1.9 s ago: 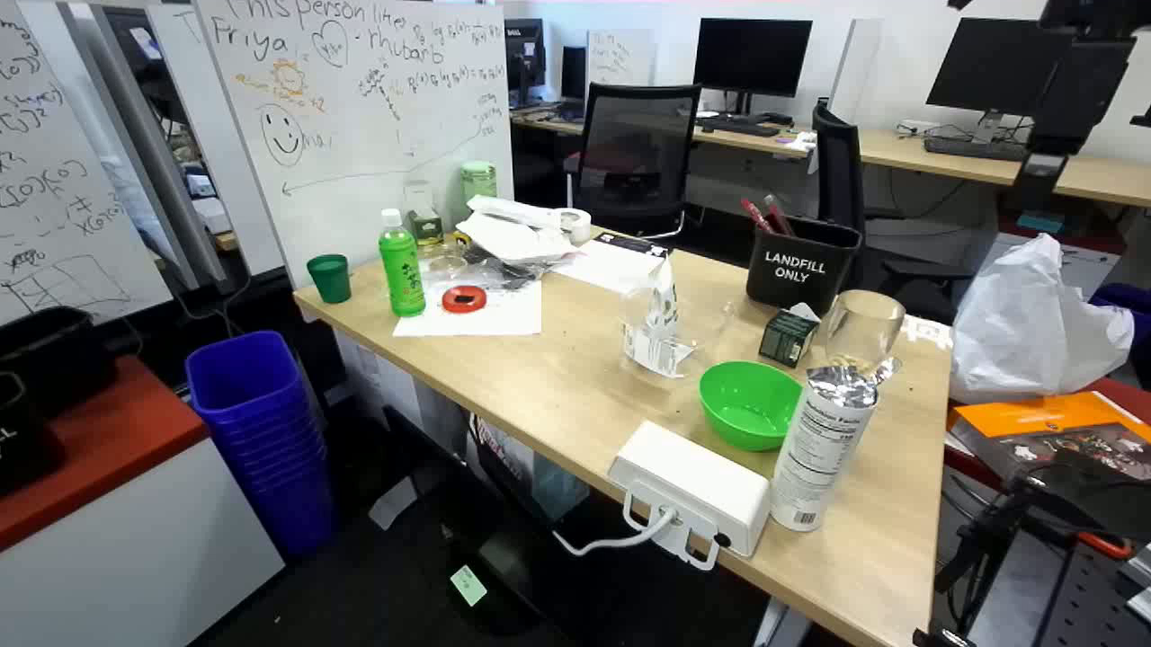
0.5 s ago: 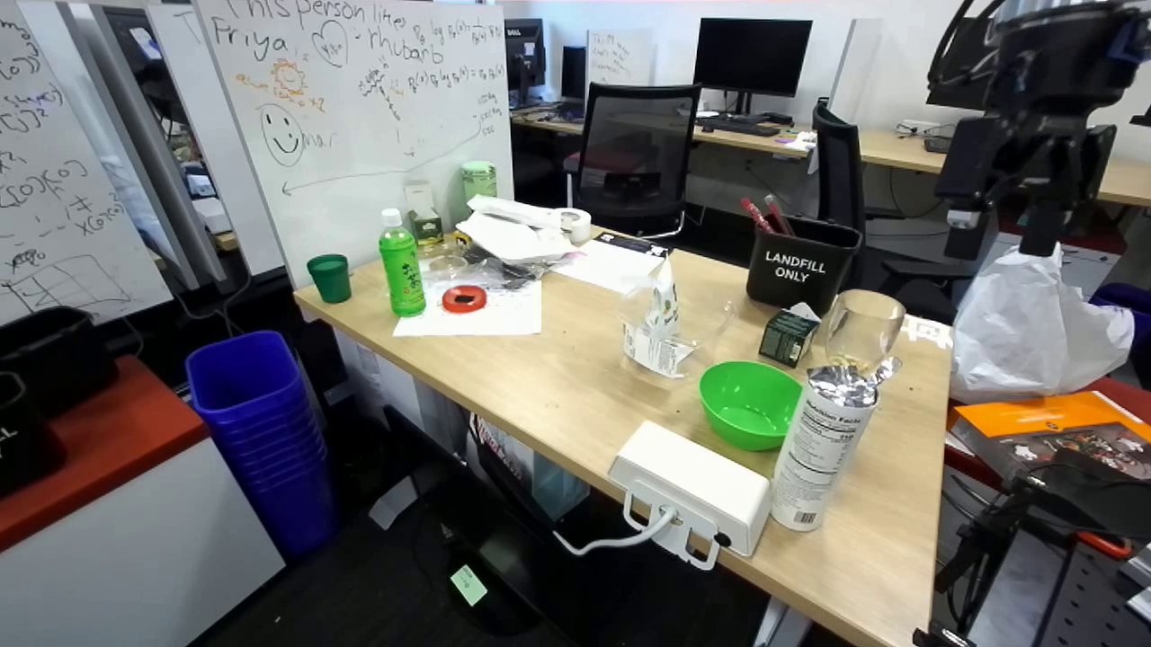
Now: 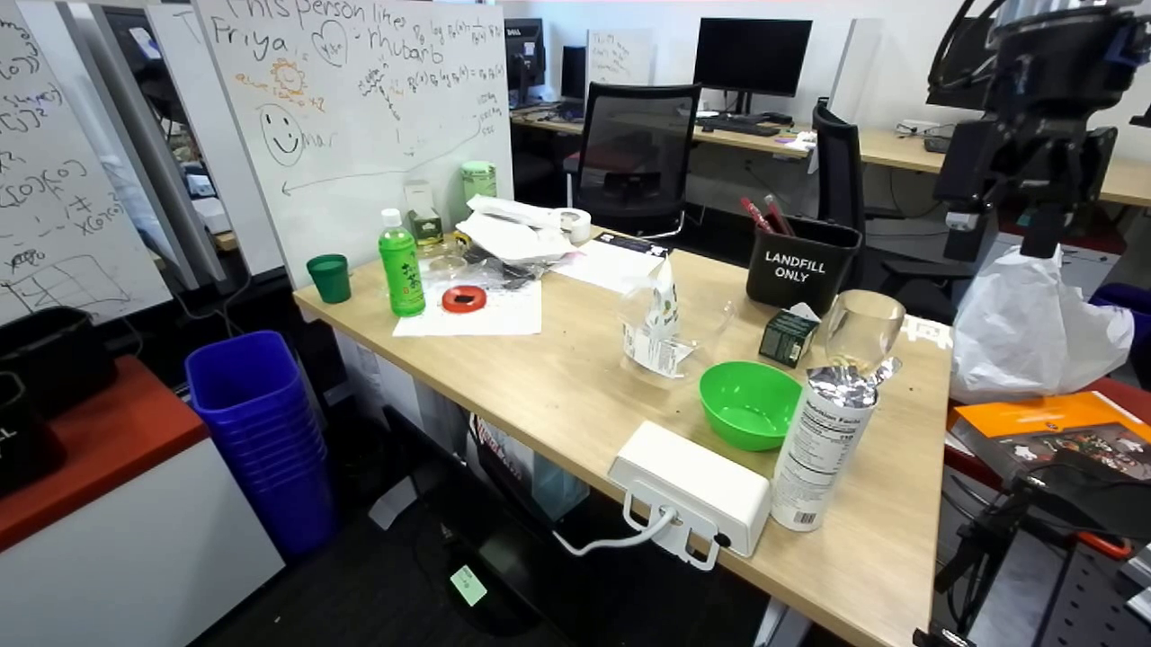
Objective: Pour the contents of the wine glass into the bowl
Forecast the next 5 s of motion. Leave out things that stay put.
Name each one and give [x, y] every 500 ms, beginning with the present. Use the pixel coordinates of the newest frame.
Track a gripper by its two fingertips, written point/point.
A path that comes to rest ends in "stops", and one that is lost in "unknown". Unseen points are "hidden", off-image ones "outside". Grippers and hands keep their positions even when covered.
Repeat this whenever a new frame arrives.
gripper: [1027, 254]/[960, 258] [1011, 274]/[929, 264] [1013, 315]/[926, 291] [1009, 312]/[922, 289] [1030, 337]/[936, 305] [1041, 365]/[944, 318] [1035, 367]/[940, 320] [1022, 378]/[947, 328] [1022, 381]/[949, 332] [996, 393]/[937, 350] [972, 394]/[933, 364]

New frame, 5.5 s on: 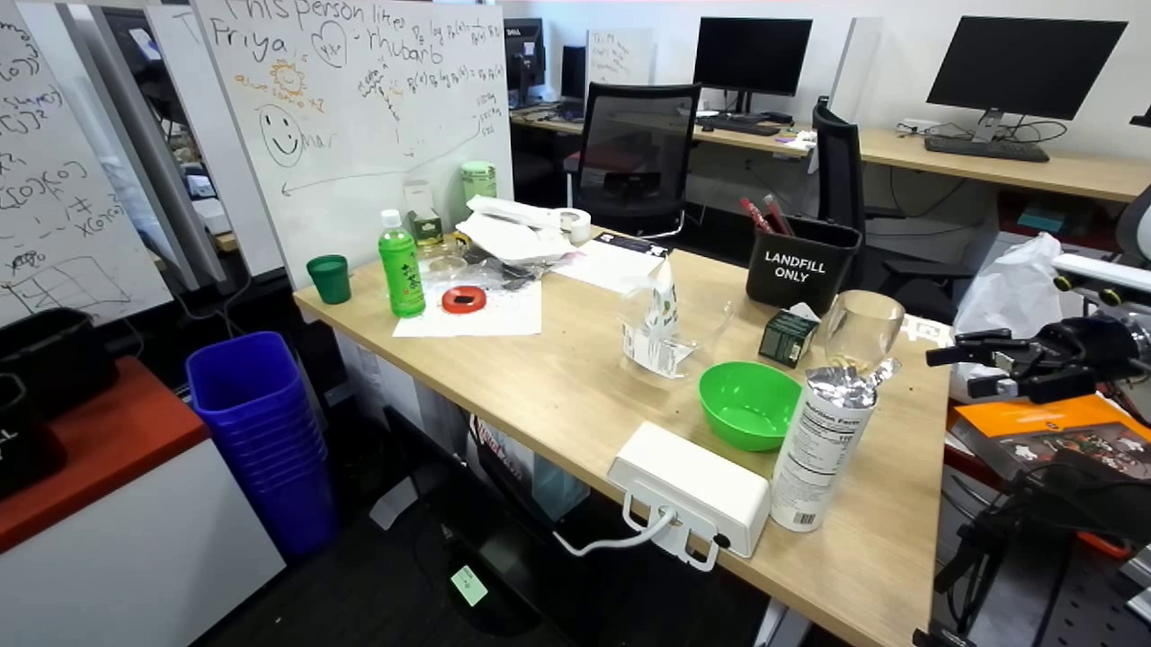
gripper: [970, 395]/[931, 364] [928, 396]/[895, 373] [895, 414]/[871, 394] [867, 411]/[846, 391] [847, 408]/[826, 386] [833, 402]/[821, 386] [826, 396]/[822, 391] [827, 394]/[824, 390] [847, 396]/[844, 390] [859, 402]/[855, 395] [860, 388]/[855, 380]

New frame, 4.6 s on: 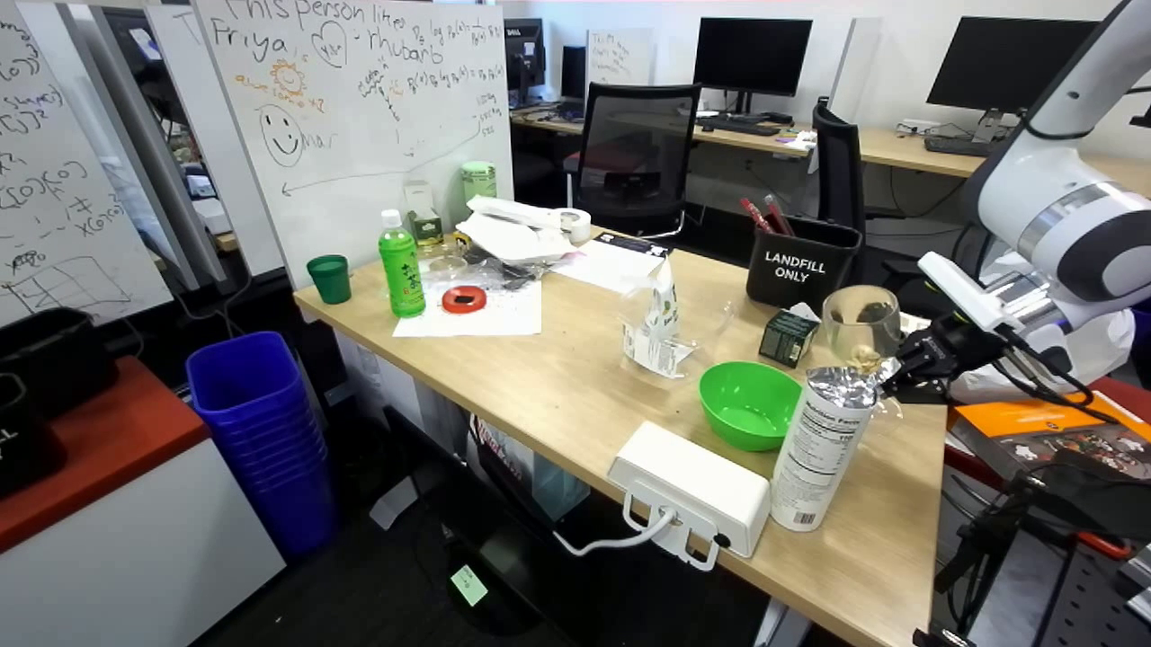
clear wine glass: [865, 345] [848, 340] [829, 322] [828, 282] [828, 291] [812, 344] [803, 371] stops
small beige snack pieces: [865, 356] [850, 346] [834, 327] [827, 288] [824, 297] [810, 351] [804, 378] stops
gripper: [859, 402]/[854, 395] [858, 383]/[854, 376] [852, 354]/[848, 346] [853, 287]/[849, 279] [856, 302]/[851, 295] [840, 335]/[834, 327] [854, 368]/[848, 361] [851, 364]/[846, 356] stops

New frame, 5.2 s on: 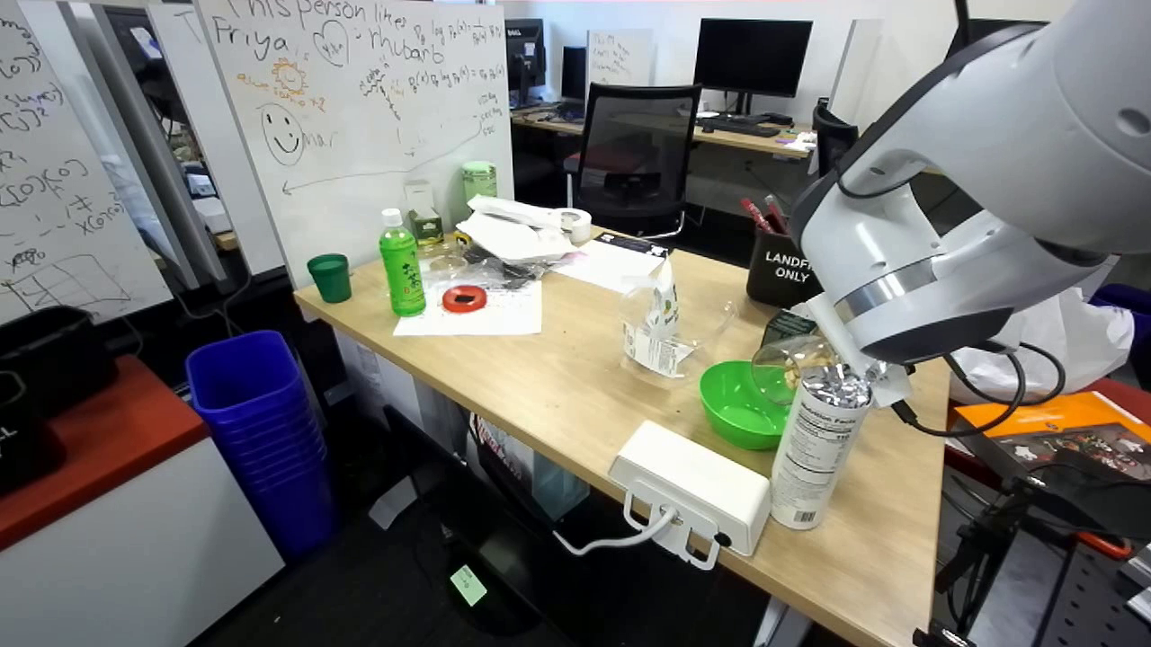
clear wine glass: [798, 370] [798, 365] [797, 359] [799, 356] [802, 356] [803, 356] [811, 345] [822, 329] [833, 319] [844, 314] [855, 309]
small beige snack pieces: [800, 377] [796, 373] [791, 369] [779, 376] [754, 406] [748, 418] stops
gripper: [849, 352]/[843, 344] [854, 333]/[848, 325] [856, 324]/[851, 316] [853, 314]/[848, 307] [864, 303]/[858, 296] [868, 298]/[863, 290] [871, 294]/[866, 287] [886, 291]/[881, 284] [885, 293]/[882, 285] [876, 306]/[874, 297] [867, 333]/[867, 324]

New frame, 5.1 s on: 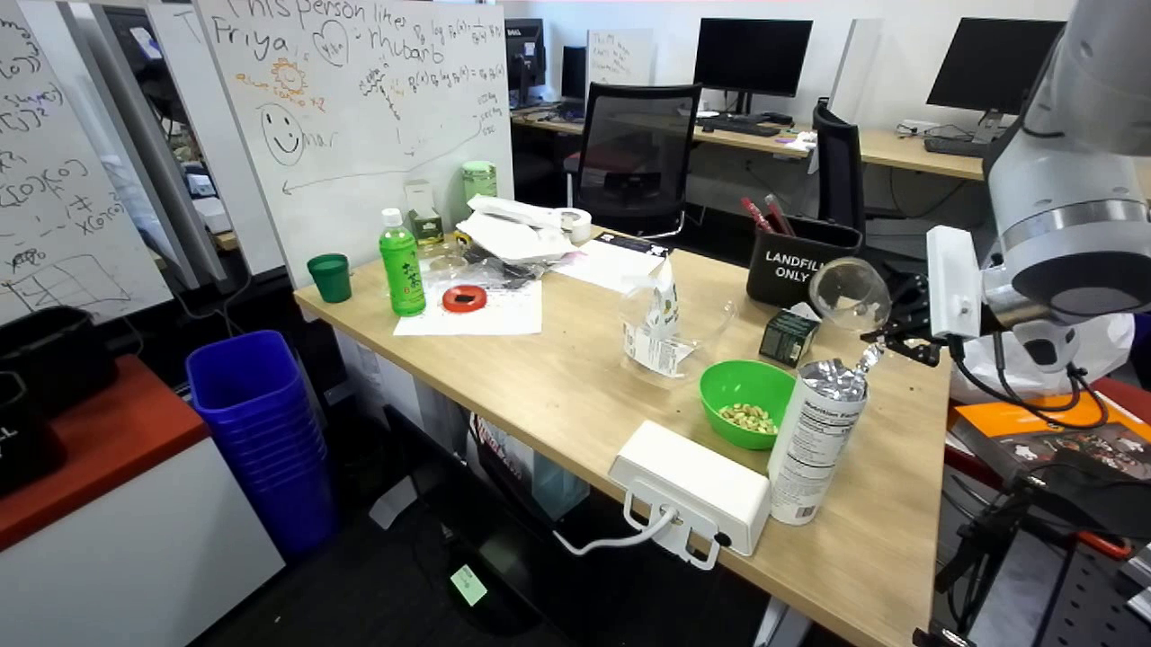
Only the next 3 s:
clear wine glass: [858, 307] [859, 333] [866, 334] [873, 341] [866, 353] stops
gripper: [869, 340]/[869, 332] [853, 371]/[854, 363] [835, 380]/[836, 374] [826, 386]/[825, 381] [833, 403]/[832, 398] [837, 425]/[832, 405] [881, 455]/[859, 406]

